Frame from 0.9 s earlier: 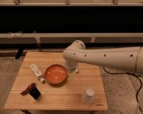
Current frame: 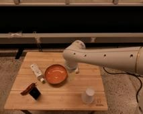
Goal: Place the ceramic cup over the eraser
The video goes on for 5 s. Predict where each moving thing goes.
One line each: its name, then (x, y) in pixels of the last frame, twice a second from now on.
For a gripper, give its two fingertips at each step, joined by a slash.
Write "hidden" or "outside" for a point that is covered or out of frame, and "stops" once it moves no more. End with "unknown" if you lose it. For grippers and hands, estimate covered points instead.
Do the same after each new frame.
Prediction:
white ceramic cup: (88, 96) (88, 96) (88, 96) (88, 96) (88, 96) (88, 96) (88, 96) (88, 95) (88, 94) (85, 90) (75, 87)
robot's right gripper: (72, 78)/(65, 64) (72, 78)/(65, 64) (72, 78)/(65, 64) (80, 78)/(73, 64) (92, 82)/(86, 66) (94, 89)/(89, 73) (95, 95)/(91, 78) (92, 97)/(89, 80) (90, 94)/(89, 85) (89, 87)/(89, 85) (76, 81)/(76, 80)

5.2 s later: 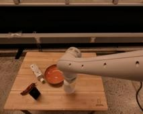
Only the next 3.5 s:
white ceramic cup: (69, 86) (54, 87) (43, 90) (36, 92) (36, 93) (36, 93) (36, 94) (37, 96)
robot's right gripper: (70, 82)/(69, 81) (54, 83)/(53, 82) (42, 84)/(41, 83) (32, 88)/(31, 88) (30, 88)/(29, 87) (38, 91)/(27, 87) (43, 93)/(26, 87) (42, 93)/(24, 87)

